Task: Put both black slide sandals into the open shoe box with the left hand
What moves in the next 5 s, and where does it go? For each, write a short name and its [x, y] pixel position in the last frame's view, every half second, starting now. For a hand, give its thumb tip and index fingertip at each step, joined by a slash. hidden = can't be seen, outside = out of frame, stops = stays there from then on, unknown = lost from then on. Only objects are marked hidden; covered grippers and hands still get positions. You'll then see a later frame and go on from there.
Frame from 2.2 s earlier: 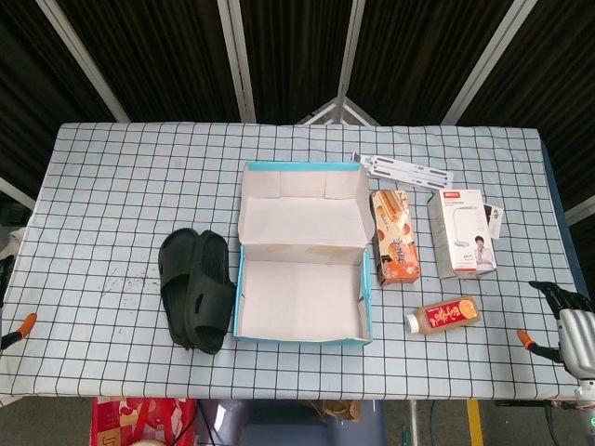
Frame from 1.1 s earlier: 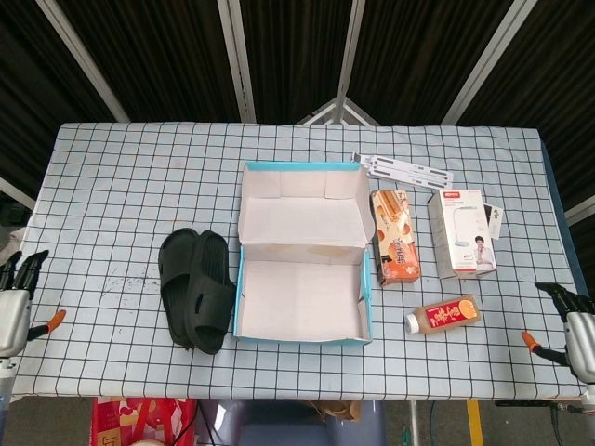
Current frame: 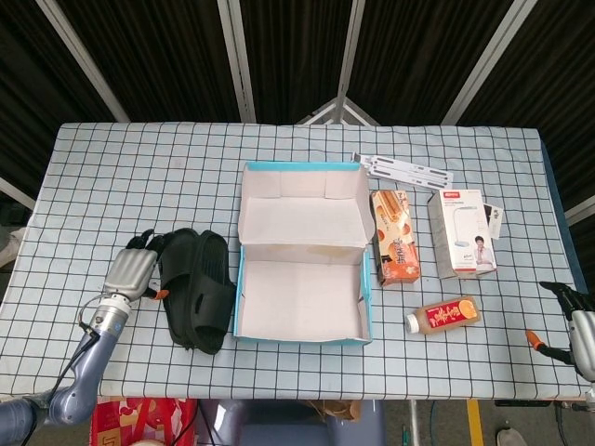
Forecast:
black slide sandal: [182, 288] [182, 288] [182, 288] [176, 286] [152, 264] [120, 230] [234, 242] [287, 260] [300, 258] [300, 258] [305, 264]
left robot hand: [168, 293]/[173, 234] [177, 290]/[179, 234] [178, 288]/[177, 236] [172, 280]/[174, 238] [155, 253]/[164, 218] [135, 216]/[152, 184] [237, 258]/[278, 240] [285, 273]/[324, 260] [298, 266]/[337, 256] [302, 266]/[340, 255] [308, 270]/[345, 261]

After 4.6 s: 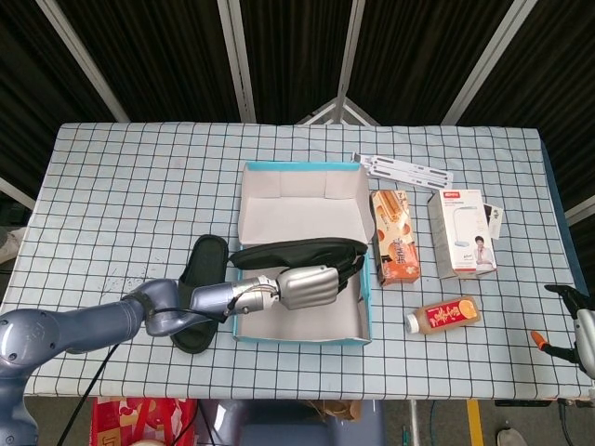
black slide sandal: [300, 258] [307, 265] [307, 260] [312, 270] [309, 272] stops
left robot hand: [303, 266]/[340, 256] [309, 271]/[347, 262] [311, 266]/[349, 257] [312, 273]/[351, 266] [310, 275]/[348, 268] [309, 277]/[347, 269] [309, 278]/[346, 269] [308, 277]/[350, 268] [308, 276]/[359, 266] [306, 277]/[363, 266] [303, 286]/[365, 278]

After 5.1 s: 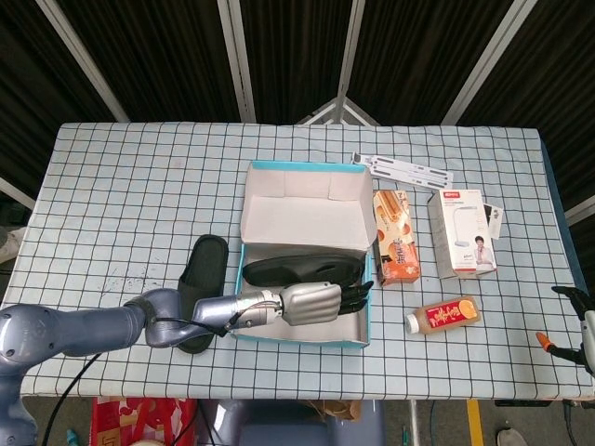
black slide sandal: [199, 295] [199, 295] [199, 295] [199, 295] [199, 295] [200, 295] [203, 291] [196, 279] [185, 248] [251, 264] [305, 291]
left robot hand: [303, 288]/[365, 282] [276, 281]/[334, 265] [184, 323]/[203, 258] [184, 323]/[202, 264] [188, 331]/[208, 274] [191, 334]/[211, 284] [188, 329]/[210, 286] [180, 318]/[206, 280] [157, 294]/[205, 262] [205, 288]/[265, 273] [256, 295]/[317, 295]

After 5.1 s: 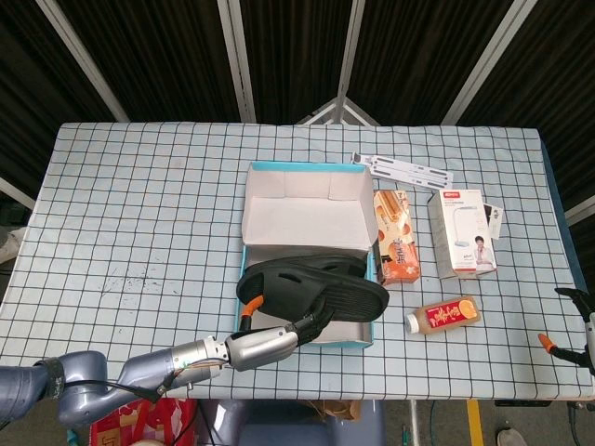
black slide sandal: [306, 273] [306, 273] [306, 273] [306, 276] [303, 278] [300, 281] [297, 282] [294, 285] stops
black slide sandal: [310, 295] [302, 296] [303, 300] [305, 304] [304, 308] [299, 310] [296, 309] [296, 316] stops
open turquoise shoe box: [307, 255] [307, 255] [307, 255] [307, 256] [305, 260] [302, 264] [298, 265] stops
left robot hand: [262, 297]/[323, 298] [258, 300]/[316, 298] [260, 303]/[317, 302] [262, 311]/[317, 308] [260, 318]/[314, 316] [256, 321]/[310, 318] [254, 320]/[308, 310] [250, 328]/[307, 304] [244, 325]/[306, 289] [171, 321]/[228, 262] [81, 318]/[87, 255]
right robot hand: [540, 334]/[555, 290] [539, 334]/[554, 290] [539, 334]/[555, 290] [541, 335]/[556, 290] [541, 335]/[556, 290] [540, 335]/[556, 290] [540, 335]/[555, 290] [538, 335]/[553, 291] [537, 336]/[552, 291] [533, 336]/[547, 289] [522, 332]/[532, 286]

